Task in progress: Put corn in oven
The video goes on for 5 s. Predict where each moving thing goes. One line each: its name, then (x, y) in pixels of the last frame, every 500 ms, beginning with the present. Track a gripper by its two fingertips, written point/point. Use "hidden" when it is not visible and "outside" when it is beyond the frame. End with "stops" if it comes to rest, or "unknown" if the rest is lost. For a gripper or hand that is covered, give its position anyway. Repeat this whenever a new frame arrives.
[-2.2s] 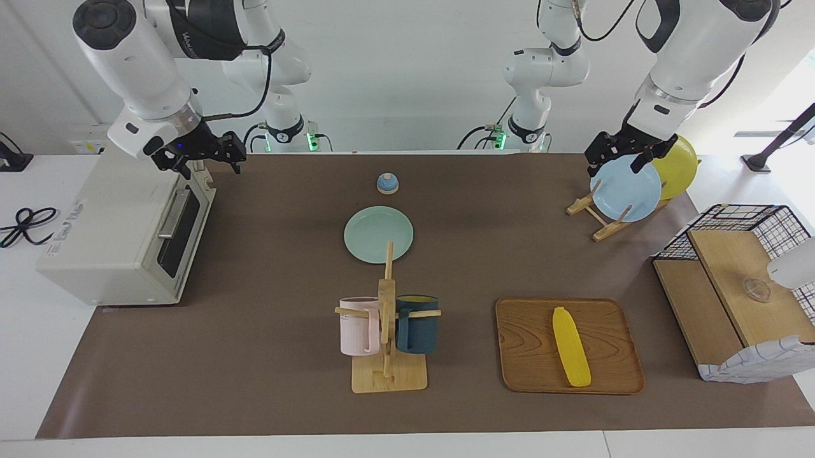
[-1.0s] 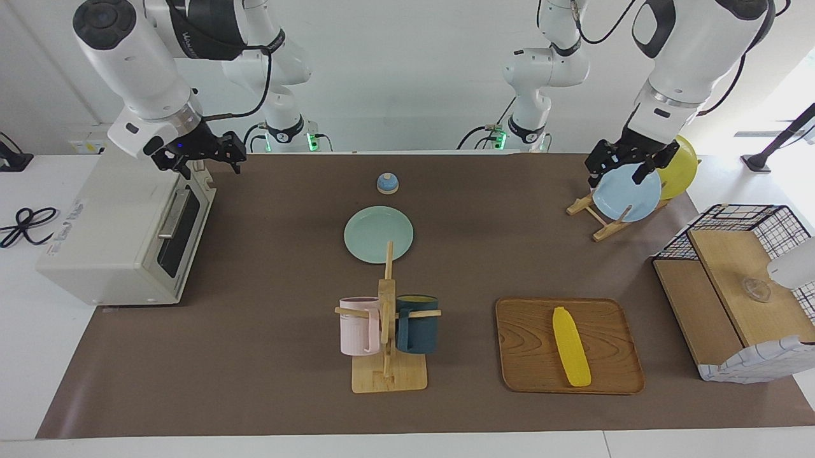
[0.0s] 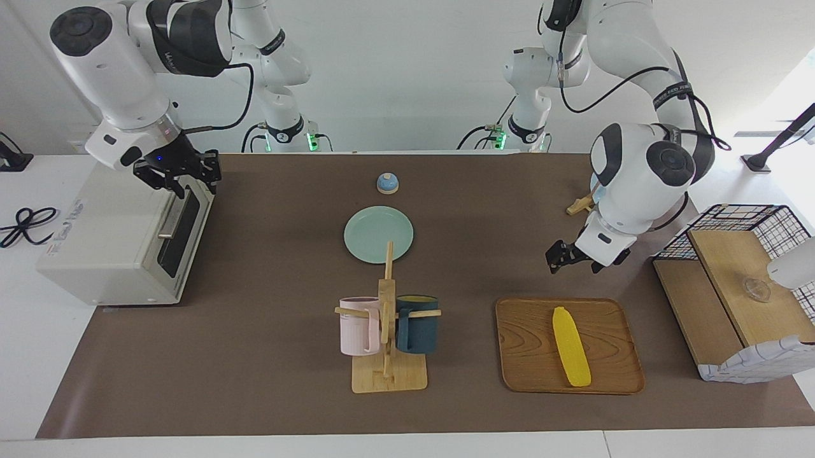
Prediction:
yellow corn cob: (572, 346) (572, 346) (572, 346) (572, 346) (572, 346) (572, 342) (573, 331) (574, 296) (541, 257) (480, 232) (434, 220)
oven door with glass window: (182, 235) (182, 235) (182, 235) (182, 235) (182, 235) (184, 235) (188, 235) (196, 238) (208, 243) (216, 247) (219, 249)
robot's left gripper: (555, 296)/(594, 296) (568, 334)/(607, 335) (555, 341)/(593, 344) (553, 346)/(590, 349) (554, 349)/(591, 353) (560, 353)/(582, 355) (561, 337)/(584, 339) (567, 296)/(591, 298) (527, 260)/(550, 262) (465, 236)/(486, 238) (423, 222)/(444, 224)
robot's right gripper: (192, 194)/(203, 193) (191, 204)/(192, 204) (168, 208)/(168, 208) (170, 209)/(170, 209) (172, 209)/(172, 209) (178, 210)/(178, 210) (197, 214)/(198, 214) (217, 221)/(217, 221) (237, 234)/(238, 234) (252, 245)/(252, 245) (256, 250)/(257, 250)

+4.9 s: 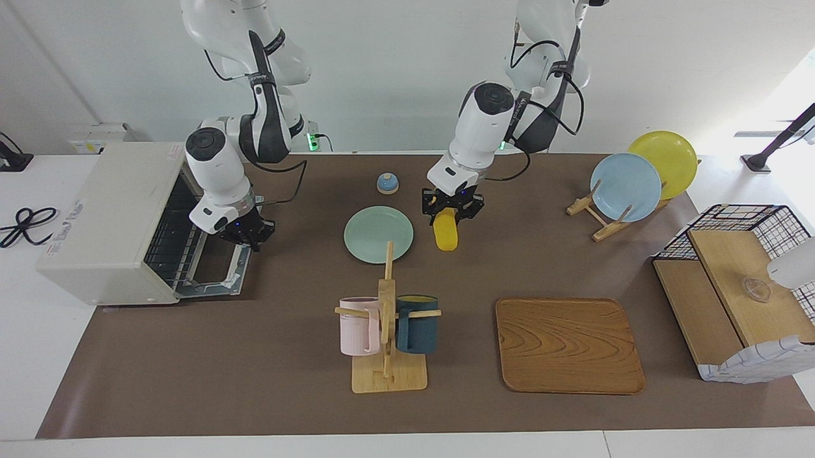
yellow corn cob: (444, 221) (408, 217) (393, 225) (388, 230) (383, 233) stops
robot's left gripper: (433, 226)/(454, 228) (396, 222)/(416, 224) (379, 230)/(399, 233) (373, 235)/(392, 238) (372, 239)/(391, 242) (366, 236)/(397, 241) (379, 228)/(413, 232) (446, 225)/(482, 226) (534, 229)/(572, 227) (590, 213)/(631, 210) (590, 188)/(631, 185)
robot's right gripper: (255, 248)/(256, 248) (258, 251)/(258, 251) (258, 251)/(258, 251) (261, 248)/(262, 248) (264, 248)/(264, 248) (250, 242)/(259, 241) (235, 224)/(272, 221) (256, 214)/(295, 208) (338, 189)/(376, 186) (395, 211)/(428, 206) (409, 226)/(426, 223)

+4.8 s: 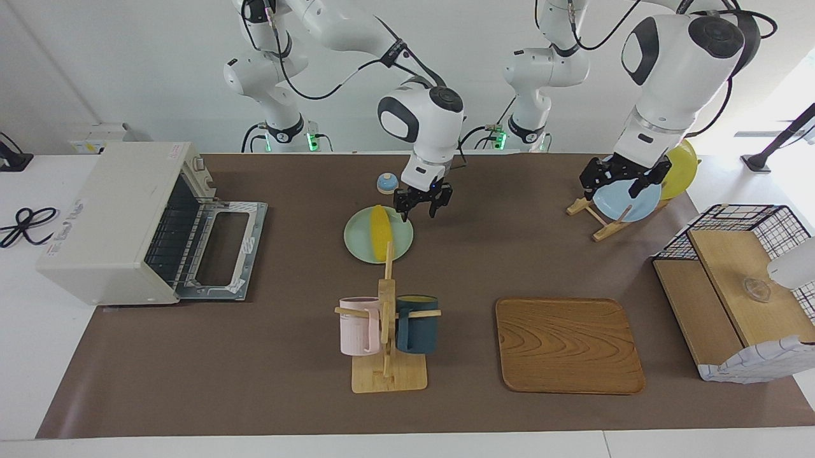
yellow corn cob: (381, 234) (381, 234) (381, 234) (375, 236) (348, 243) (284, 243) (218, 232) (185, 226) (177, 228) (177, 228) (183, 228)
pale green plate: (378, 234) (378, 234) (378, 234) (372, 236) (349, 243) (287, 243) (223, 233) (189, 228) stops
robot's right gripper: (404, 220)/(431, 217) (408, 230)/(422, 228) (406, 232)/(416, 230) (406, 229)/(408, 229) (381, 235)/(381, 235) (324, 240)/(325, 240) (260, 225)/(261, 225) (228, 222)/(229, 222) (211, 225)/(213, 225) (213, 223)/(220, 223) (212, 223)/(222, 223)

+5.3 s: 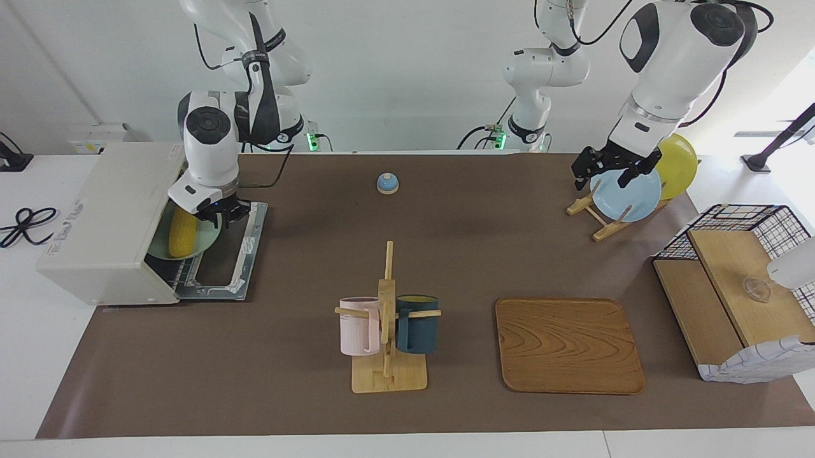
yellow corn cob: (183, 228) (183, 228) (183, 228) (183, 228) (183, 228) (183, 228) (176, 226) (163, 224) (154, 225) hidden hidden
pale green plate: (183, 228) (183, 228) (183, 228) (183, 228) (183, 228) (183, 228) (177, 226) (165, 224) (155, 225) hidden hidden
oven door with glass window: (223, 251) (223, 251) (223, 251) (223, 251) (223, 251) (223, 250) (217, 247) (206, 241) (191, 236) (182, 235) (182, 235)
robot's right gripper: (216, 225)/(226, 225) (264, 226)/(265, 226) (272, 228)/(272, 228) (271, 227)/(272, 227) (266, 226)/(267, 226) (265, 226)/(266, 226) (251, 219)/(252, 219) (224, 208)/(225, 208) (181, 199)/(181, 199) (177, 196)/(177, 196) (174, 182)/(175, 182)

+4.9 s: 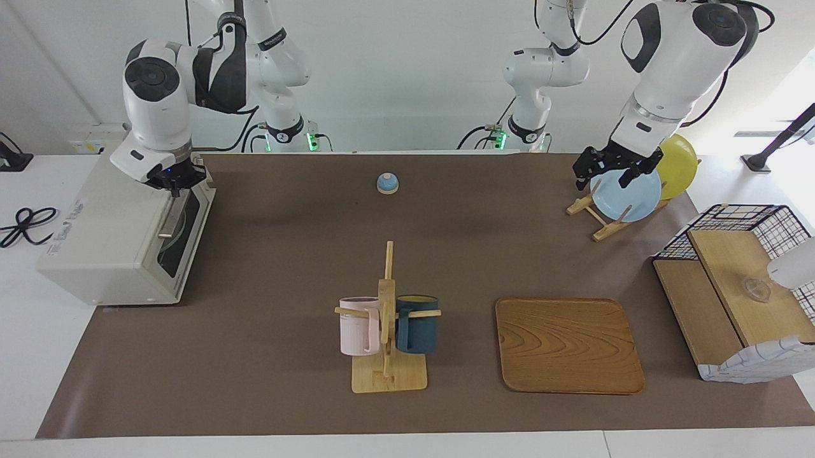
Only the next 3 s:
robot's right gripper: (173, 184)/(173, 184) (192, 184)/(219, 181) (202, 181)/(247, 176) (207, 181)/(251, 178) (192, 181)/(238, 178) (185, 179)/(231, 178) unknown

